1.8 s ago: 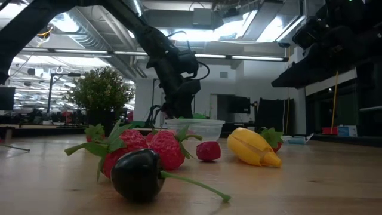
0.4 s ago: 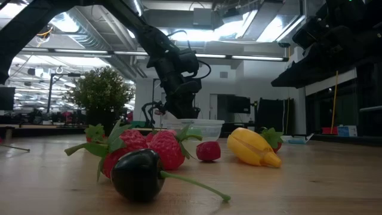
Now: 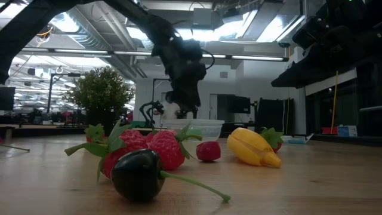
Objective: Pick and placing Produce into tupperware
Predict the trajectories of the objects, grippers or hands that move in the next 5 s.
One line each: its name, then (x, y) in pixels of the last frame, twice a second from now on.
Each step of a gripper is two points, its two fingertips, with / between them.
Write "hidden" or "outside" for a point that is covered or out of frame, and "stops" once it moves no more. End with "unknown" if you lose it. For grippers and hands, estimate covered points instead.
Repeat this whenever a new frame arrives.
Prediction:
yellow toy banana bunch: (252, 148) (252, 148) (252, 148) (252, 148) (252, 148) (252, 148) (252, 148) (252, 148) (252, 148) (248, 148) (241, 142)
dark red fruit: (208, 151) (208, 151) (208, 151) (208, 151) (208, 151) (208, 151) (208, 151) (208, 151) (208, 151) (208, 151) (199, 151)
robot's left gripper: (194, 108)/(198, 104) (202, 93)/(203, 89) (224, 73)/(223, 67) (218, 67)/(218, 60) (176, 47)/(173, 39) (148, 57)/(143, 50) (132, 64)/(126, 56) (131, 61)/(125, 54) stops
robot's right gripper: (280, 78)/(272, 85) (280, 79)/(272, 86) (284, 77)/(275, 86) (294, 75)/(281, 84) (285, 60)/(273, 71) (262, 76)/(247, 81) (254, 85)/(232, 85) (264, 105)/(232, 100) (268, 125)/(233, 117) (259, 162)/(223, 150) (255, 162)/(232, 155)

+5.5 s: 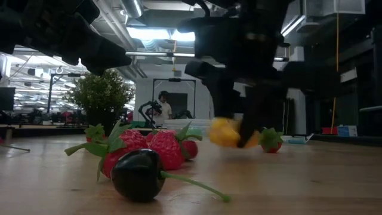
yellow toy banana bunch: (233, 134) (226, 118) (221, 96) (226, 49) (245, 40) (269, 41) (278, 47) (270, 66) (252, 78) (234, 85) (216, 91)
robot's right gripper: (240, 146)/(222, 139) (226, 119)/(217, 116) (220, 100)/(214, 99) (222, 45)/(218, 49) (245, 56)/(241, 59) (264, 48)/(258, 52) (272, 53)/(266, 57) (263, 71)/(263, 73) (245, 83)/(247, 84) (216, 88)/(215, 88) (206, 95)/(204, 94)

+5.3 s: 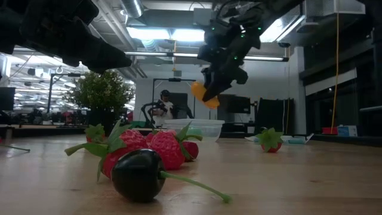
yellow toy banana bunch: (205, 95) (204, 109) (205, 112) (203, 119) (205, 124) (204, 130) (202, 133) stops
robot's left gripper: (130, 63)/(124, 57) (130, 63)/(124, 58) (130, 65)/(123, 60) (130, 65)/(123, 60) (133, 68)/(128, 63) (134, 68)/(130, 64) (134, 68)/(130, 64) (134, 68)/(130, 64) (134, 68)/(129, 63) (134, 67)/(129, 62) (135, 62)/(131, 57)
robot's right gripper: (204, 100)/(200, 100) (205, 114)/(200, 113) (205, 117)/(201, 116) (202, 124)/(198, 123) (204, 134)/(199, 133) (203, 125)/(197, 125) (202, 125)/(199, 125) (200, 104)/(199, 104) (208, 83)/(208, 83) (228, 76)/(228, 76) (253, 65)/(253, 65)

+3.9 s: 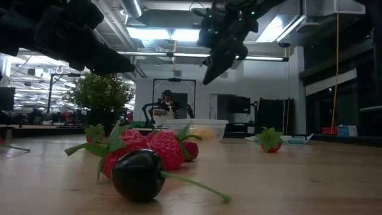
robot's left gripper: (134, 68)/(130, 64) (134, 67)/(129, 62) (135, 65)/(130, 60) (136, 60)/(131, 54) (136, 59)/(132, 53) (138, 52)/(133, 45) (135, 61)/(130, 54) (132, 74)/(128, 71) (125, 87)/(123, 83) (122, 110)/(119, 108) (104, 133)/(100, 135)
robot's right gripper: (205, 84)/(205, 84) (223, 77)/(223, 77) (248, 66)/(248, 66) (270, 62)/(270, 62) (280, 58)/(280, 58) (281, 66)/(281, 66) (281, 65)/(280, 65) (281, 65)/(280, 66) stops

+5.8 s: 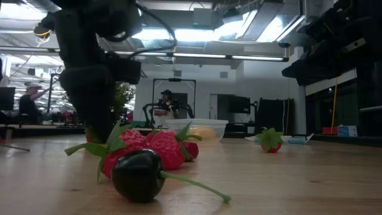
bright red cherry: hidden hidden hidden hidden (137, 84) (145, 42) (157, 28) (175, 56) (189, 74) (197, 81) (207, 94)
robot's left gripper: (106, 141)/(106, 142) (104, 150)/(104, 152) (103, 151)/(103, 151) (108, 130)/(108, 130) (133, 91)/(133, 91) (143, 32)/(143, 32) (159, 52)/(159, 52) (169, 63)/(169, 63) (188, 86)/(188, 86) (190, 81)/(190, 81) (206, 100)/(206, 100)

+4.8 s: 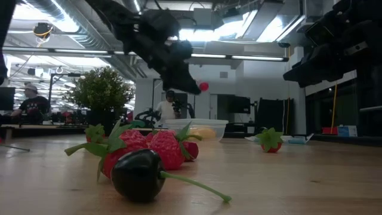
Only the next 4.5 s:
bright red cherry: (204, 87) (213, 104) (213, 112) (213, 117) (214, 132) (214, 136) stops
robot's left gripper: (200, 93)/(200, 93) (209, 109)/(209, 109) (207, 120)/(207, 120) (207, 119)/(207, 119) (207, 119)/(209, 117) (209, 85)/(210, 82) (199, 49)/(199, 47) (166, 44)/(166, 43) (151, 40)/(151, 39) (146, 39)/(145, 39)
robot's right gripper: (285, 77)/(284, 77) (285, 77)/(284, 78) (285, 77)/(284, 78) (285, 77)/(284, 78) (285, 77)/(284, 78) (285, 78)/(284, 79) (286, 80)/(285, 80) (290, 79)/(277, 83) (294, 107)/(274, 103) (294, 129)/(270, 123)

